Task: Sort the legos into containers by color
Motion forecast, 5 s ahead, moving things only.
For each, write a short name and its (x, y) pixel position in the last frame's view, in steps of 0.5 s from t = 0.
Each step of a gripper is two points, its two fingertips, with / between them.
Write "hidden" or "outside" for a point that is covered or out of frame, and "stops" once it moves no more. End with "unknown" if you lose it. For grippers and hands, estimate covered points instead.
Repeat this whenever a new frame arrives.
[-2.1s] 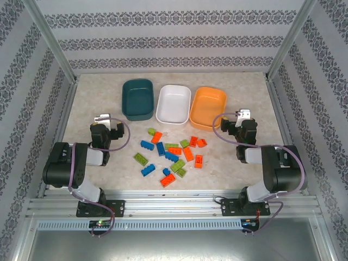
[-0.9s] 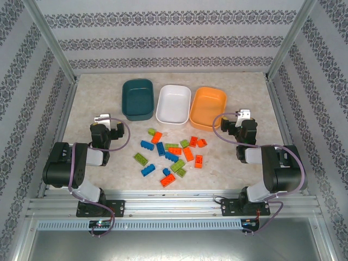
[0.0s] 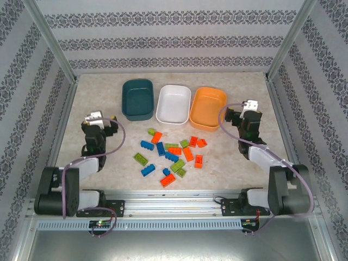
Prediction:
robot's left gripper: (91, 120)/(110, 117) (85, 110)/(105, 104) (94, 122)/(112, 113) (112, 129)/(130, 123) (120, 135)/(138, 131) (121, 138)/(139, 134) (120, 141)/(138, 138) (119, 142)/(138, 139) (119, 144)/(137, 140) (120, 146)/(138, 142) (124, 149)/(141, 145)
robot's right gripper: (232, 108)/(252, 111) (236, 107)/(252, 117) (216, 110)/(232, 118) (201, 130)/(217, 134) (201, 158)/(213, 160) (197, 165)/(208, 166) (195, 164)/(205, 165) (194, 162)/(203, 163) (197, 160)/(201, 160) (203, 157)/(206, 157) (212, 129)/(216, 130)

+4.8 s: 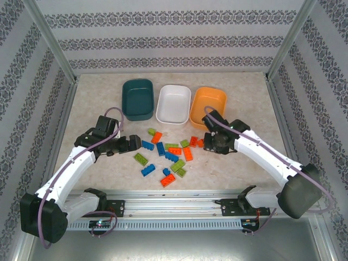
orange lego brick: hidden (210, 111) (207, 114) (204, 117) (203, 118) (203, 118) (203, 118) (203, 118) (203, 118) (203, 118) (203, 123)
small orange lego brick: (202, 143) (202, 143) (202, 143) (202, 143) (202, 143) (202, 143) (203, 144) (205, 143) hidden (206, 120) (205, 123)
robot's left gripper: (121, 149)/(139, 145) (125, 145)/(142, 141) (124, 147)/(141, 140) (131, 144)/(147, 137) (131, 147)/(147, 140) (130, 147)/(146, 140) (130, 148)/(146, 140) (130, 149)/(146, 141) (130, 148)/(146, 140) (126, 149)/(143, 142) (127, 150)/(144, 143)
robot's right gripper: (208, 148)/(212, 148) (209, 113)/(212, 114) (202, 112)/(212, 114) (193, 137)/(204, 138) (203, 146)/(212, 145) (200, 142)/(210, 141) (199, 145)/(207, 144) (202, 147)/(209, 146) (205, 125)/(212, 126) (200, 116)/(206, 117) (203, 133)/(211, 134)

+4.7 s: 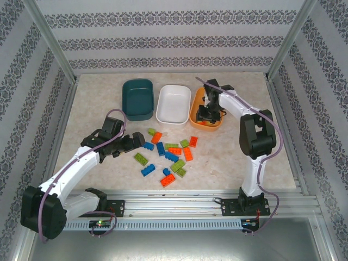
orange lego brick: (203, 119) (204, 125) (205, 131) hidden hidden hidden hidden hidden (201, 134) stops
small orange lego brick: (206, 121) (205, 124) (204, 128) hidden hidden hidden hidden hidden (198, 126) stops
long orange lego brick: (188, 154) (188, 154) (188, 154) (188, 154) (188, 154) (188, 154) (190, 154) (194, 147) (202, 130) (208, 125) (212, 128)
orange container: (208, 109) (208, 113) (208, 118) (208, 119) (208, 119) (207, 117) (207, 117) (210, 120) stops
robot's left gripper: (125, 149)/(142, 142) (128, 149)/(145, 142) (129, 147)/(146, 141) (129, 146)/(146, 141) (128, 148)/(146, 143) (128, 148)/(145, 143) (128, 149)/(145, 144) (129, 149)/(146, 144) (131, 143)/(148, 138) (140, 133)/(156, 133) (144, 132)/(158, 136)
robot's right gripper: (200, 122)/(206, 123) (202, 130)/(213, 132) (195, 122)/(206, 123) (181, 140)/(193, 141) (182, 149)/(192, 150) (183, 153)/(192, 153) (186, 156)/(192, 155) (188, 152)/(193, 151) (202, 122)/(207, 123) (201, 123)/(207, 125) (202, 123)/(211, 125)

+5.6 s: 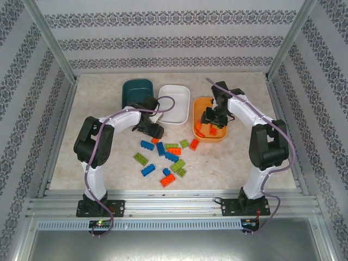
small green lego brick: hidden hidden hidden hidden (138, 110) (144, 120) (144, 122) stops
dark teal container: (138, 99) (138, 99) (138, 99) (138, 99) (138, 100) (139, 103) (142, 106) (145, 109) stops
robot's left gripper: (148, 132)/(159, 136) (150, 131)/(156, 134) (144, 123)/(149, 126) (128, 100)/(134, 100) (134, 106)/(139, 106) (142, 122)/(147, 123) (142, 117)/(151, 119) (141, 114)/(151, 115) (134, 115)/(147, 116) (124, 139)/(139, 138) (123, 142)/(138, 140)
robot's right gripper: (204, 124)/(213, 127) (203, 125)/(211, 127) (201, 125)/(209, 128) (181, 142)/(190, 140) (180, 148)/(189, 144) (181, 147)/(190, 143) (180, 145)/(189, 141) (182, 145)/(188, 142) (182, 138)/(189, 136) (182, 145)/(190, 141) (182, 146)/(189, 142)

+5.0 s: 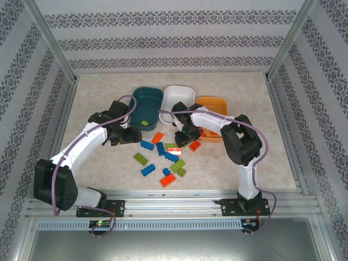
small green lego brick: (184, 144) hidden (165, 115) (145, 110) (139, 113) (136, 115) stops
long green lego brick: (141, 159) (141, 159) (141, 159) (141, 159) (141, 159) (141, 159) (140, 159) (139, 159) (138, 155) (137, 136) (141, 120)
robot's left gripper: (123, 142)/(138, 140) (123, 142)/(139, 139) (121, 143)/(137, 140) (125, 149)/(139, 144) (126, 154)/(140, 148) (130, 157)/(144, 153) (132, 163)/(143, 157) (133, 163)/(139, 159) (135, 154)/(141, 151) (133, 137)/(139, 133) (137, 119)/(143, 115)
robot's right gripper: (182, 146)/(189, 142) (183, 141)/(188, 139) (161, 115)/(167, 116) (143, 108)/(148, 111) (140, 107)/(148, 111) (157, 109)/(166, 112) (168, 126)/(177, 128) (174, 147)/(186, 147) (181, 173)/(193, 170) (179, 175)/(191, 173) (182, 171)/(193, 169)

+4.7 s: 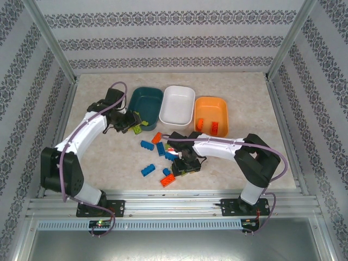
small green lego brick: (145, 123) (145, 123) (145, 123) (145, 123) (145, 123) (145, 123) (145, 123) (145, 123) (139, 122) (135, 121) (135, 121)
long green lego brick: (136, 128) (145, 115) (149, 111) stops
small green lego brick: (183, 172) (186, 170) (187, 171) (189, 170) (190, 170) (183, 158) (172, 137) (152, 117) (149, 119) stops
robot's left gripper: (133, 127)/(139, 124) (139, 113)/(146, 109) (136, 114)/(145, 109) (130, 123)/(139, 119) (127, 133)/(137, 130) (127, 133)/(137, 130) (126, 136)/(137, 132) (123, 145)/(134, 141) (123, 149)/(135, 146) (142, 160)/(152, 161) (143, 167)/(153, 170)
robot's right gripper: (178, 175)/(190, 172) (183, 169)/(194, 168) (182, 170)/(193, 169) (187, 171)/(194, 170) (186, 165)/(196, 163) (186, 172)/(194, 170) (181, 153)/(187, 152) (150, 116)/(156, 118) (142, 113)/(150, 115) (166, 119)/(174, 122) (183, 128)/(191, 132)

